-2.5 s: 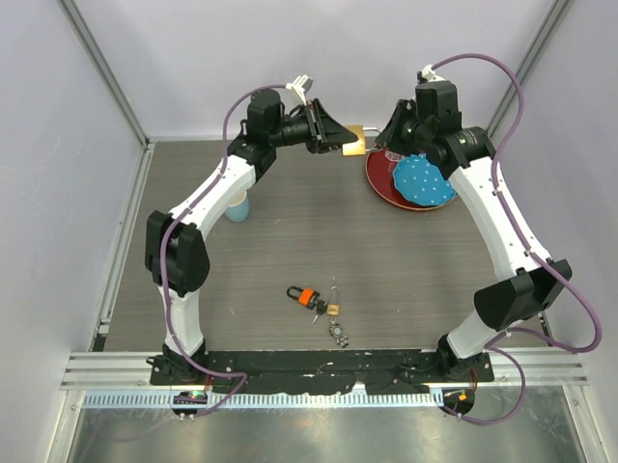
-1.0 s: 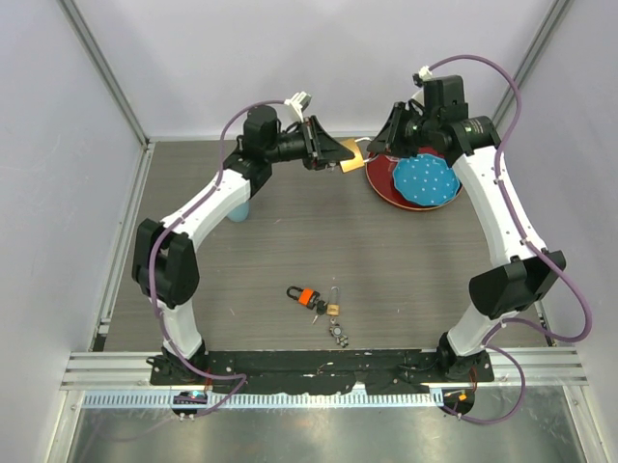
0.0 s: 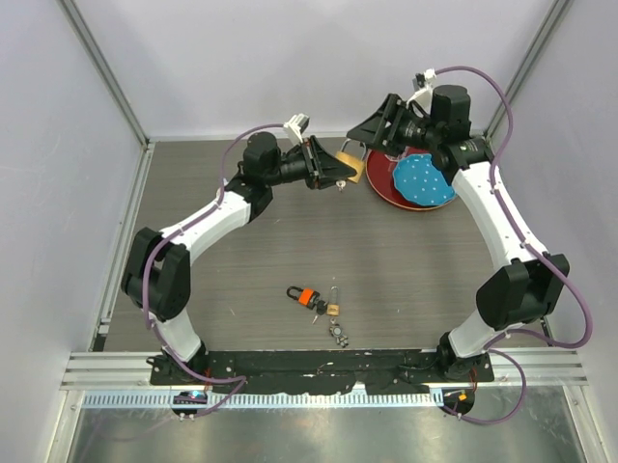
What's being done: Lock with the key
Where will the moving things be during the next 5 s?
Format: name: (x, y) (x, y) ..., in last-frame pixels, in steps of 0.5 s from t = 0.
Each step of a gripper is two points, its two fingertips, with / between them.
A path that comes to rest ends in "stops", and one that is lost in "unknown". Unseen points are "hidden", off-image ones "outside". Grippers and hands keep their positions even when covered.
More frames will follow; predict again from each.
large brass padlock: (351, 162) (334, 155) (330, 149) (330, 147) (330, 144) (329, 142) (323, 141) stops
small silver key: (341, 184) (326, 178) (323, 173) (323, 169) (322, 167) (319, 165) (314, 164) (315, 161) (315, 162) (316, 162) (313, 176)
robot's left gripper: (352, 173)/(354, 170) (335, 167)/(336, 163) (335, 161)/(335, 157) (335, 157)/(336, 154) (335, 156)/(336, 152) (334, 154)/(336, 149) (304, 155)/(318, 146) (300, 178)/(310, 169) (317, 168)/(322, 163) (321, 164)/(321, 164) (317, 179)/(317, 179)
robot's right gripper: (349, 134)/(362, 142) (352, 104)/(354, 115) (340, 114)/(346, 127) (333, 119)/(338, 130) (321, 125)/(321, 127) (320, 122)/(321, 123) (315, 121)/(315, 122) (314, 118)/(315, 119) (314, 120)/(314, 121) (314, 118)/(314, 120) (310, 123)/(310, 125)

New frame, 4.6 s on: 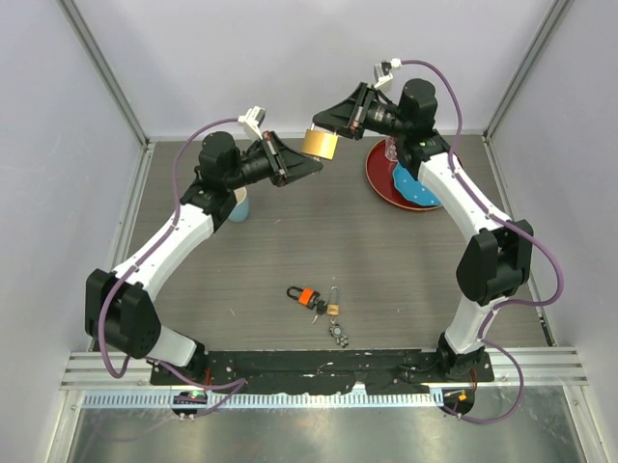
large brass padlock: (321, 139) (317, 142) (319, 167) (322, 192) (319, 217) (312, 240) (313, 249) stops
small silver key: (316, 162) (313, 180) (309, 196) (304, 211) (299, 223) (297, 227) (296, 230) (296, 237) (295, 245) stops
robot's left gripper: (321, 165)/(321, 165) (317, 188)/(317, 188) (315, 200)/(316, 200) (313, 215)/(313, 215) (300, 229)/(301, 228) (298, 233)/(298, 233) (298, 233)/(299, 233) (297, 242)/(298, 242) (296, 250)/(296, 250) (298, 253)/(298, 253) (300, 253)/(302, 251)
robot's right gripper: (314, 119)/(314, 120) (312, 120)/(312, 122) (315, 119)/(315, 120) (319, 162)/(320, 163) (308, 206)/(309, 207) (303, 232)/(305, 233) (304, 240)/(308, 243) (306, 238)/(315, 243) (314, 230)/(327, 234) (323, 209)/(341, 213) (328, 217)/(346, 220)

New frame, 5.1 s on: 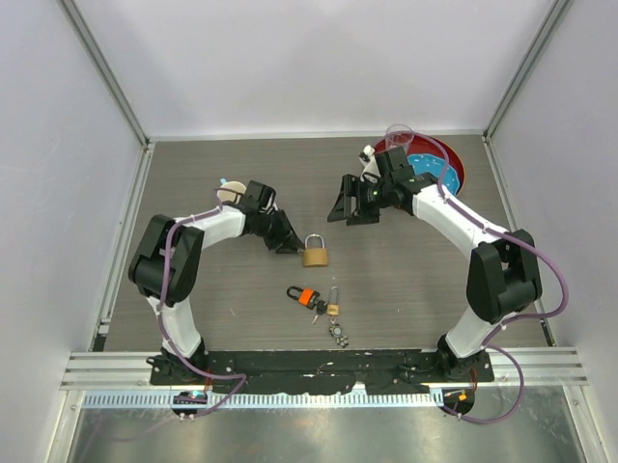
black-headed key bunch: (321, 309) (321, 309) (321, 309) (321, 309) (319, 309) (315, 311) (315, 311) (315, 311) (312, 312) (304, 314) (297, 314)
robot's left gripper: (299, 251)/(304, 247) (292, 249)/(306, 239) (296, 256)/(311, 246) (292, 286)/(310, 279) (292, 290)/(310, 284) (308, 277)/(326, 273) (303, 273)/(323, 269) (290, 291)/(312, 285) (293, 301)/(315, 296) (294, 297)/(312, 295) (289, 297)/(307, 297)
robot's right gripper: (329, 219)/(347, 223) (329, 221)/(347, 224) (332, 223)/(349, 226) (336, 230)/(354, 233) (341, 231)/(359, 234) (342, 231)/(360, 233) (343, 230)/(360, 233) (343, 230)/(361, 233) (345, 233)/(363, 236) stops

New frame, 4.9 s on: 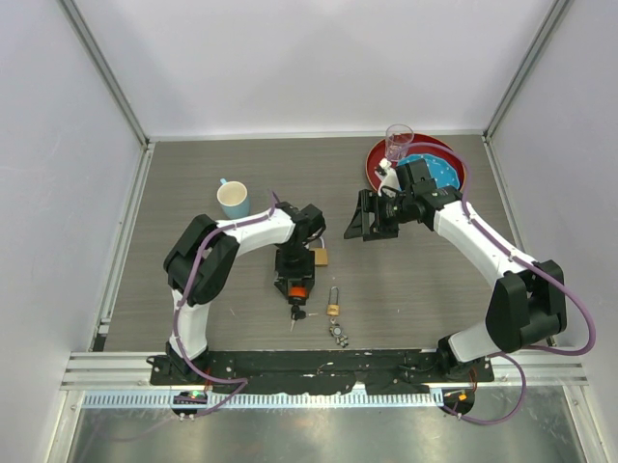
orange and black padlock: (297, 290) (295, 290) (304, 254) (307, 222) (317, 215) (319, 214) (322, 210) (338, 194) (343, 173) (343, 167) (342, 163)
black-headed key bunch: (297, 314) (295, 314) (303, 276) (304, 243) (315, 240) (316, 240) (316, 237) (328, 218) (326, 199) (326, 193) (326, 189)
robot's left gripper: (289, 297)/(307, 296) (290, 296)/(305, 297) (297, 262)/(313, 263) (305, 223)/(320, 223) (316, 220)/(330, 221) (317, 220)/(330, 220) (317, 217)/(331, 217) (302, 170)/(326, 167) (315, 159)/(336, 153) (334, 166)/(354, 164) (342, 174)/(358, 173)
robot's right gripper: (346, 235)/(364, 238) (346, 235)/(363, 238) (340, 216)/(356, 220) (334, 195)/(347, 201) (323, 192)/(333, 200) (319, 203)/(320, 203) (321, 202)/(322, 202) (347, 175)/(347, 176) (356, 157)/(356, 158) (355, 154)/(355, 155) (355, 150)/(355, 151)

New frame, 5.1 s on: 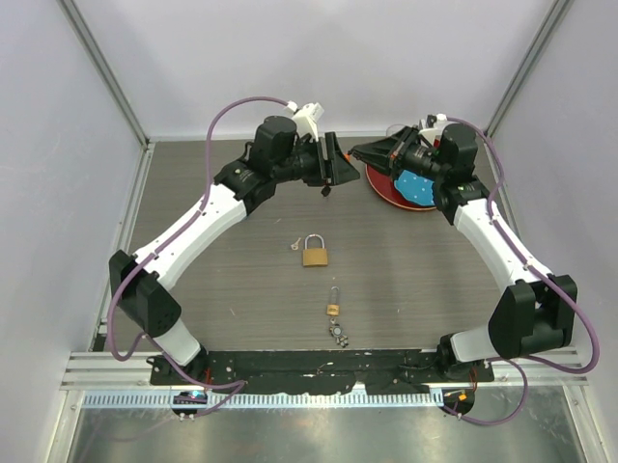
orange and black padlock: (342, 162) (343, 164) (329, 154) (334, 163) (337, 163) (334, 169) (334, 169) (335, 169) (337, 172) (339, 175) (342, 177)
black-headed key bunch: (326, 188) (326, 194) (311, 181) (310, 187) (312, 188) (309, 192) stops
robot's left gripper: (342, 173)/(358, 173) (345, 172)/(352, 172) (332, 165)/(338, 164) (334, 173)/(338, 172) (339, 175)/(342, 173) (337, 179)/(340, 178) (336, 181)/(339, 179) (339, 179)/(341, 177) (339, 183)/(341, 181) stops
robot's right gripper: (355, 149)/(355, 151) (354, 153)/(354, 155) (354, 153)/(358, 172) (359, 148)/(364, 160) (352, 150)/(354, 156) (353, 147)/(356, 152) (352, 149)/(356, 153) (344, 166)/(348, 168) (351, 156)/(357, 160) (347, 160)/(351, 161) (351, 171)/(352, 171)

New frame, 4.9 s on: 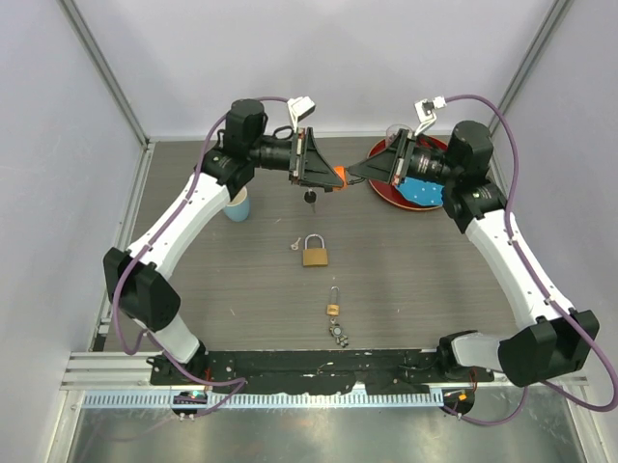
orange and black padlock: (341, 176) (346, 181) (346, 176) (332, 164) (329, 159) (331, 156) (332, 155) (332, 154) (331, 152) (329, 148) (328, 147)
black-headed key bunch: (310, 196) (316, 192) (316, 189) (302, 177) (299, 172) (299, 170) (299, 168) (300, 169) (300, 167) stops
robot's left gripper: (342, 185)/(344, 183) (346, 184)/(347, 182) (346, 176)/(348, 173) (332, 161)/(333, 158) (330, 160)/(331, 158) (332, 156)/(332, 154) (334, 156)/(334, 153) (334, 157)/(335, 155) (334, 154)/(335, 153) (334, 151)/(336, 149) (333, 146)/(336, 144)
robot's right gripper: (351, 170)/(351, 170) (358, 175)/(358, 175) (360, 171)/(360, 171) (358, 164)/(366, 167) (357, 159)/(361, 161) (353, 158)/(355, 159) (351, 158)/(351, 158) (350, 158)/(350, 158) (345, 156)/(345, 157) (340, 150)/(340, 151) (338, 146)/(339, 147)

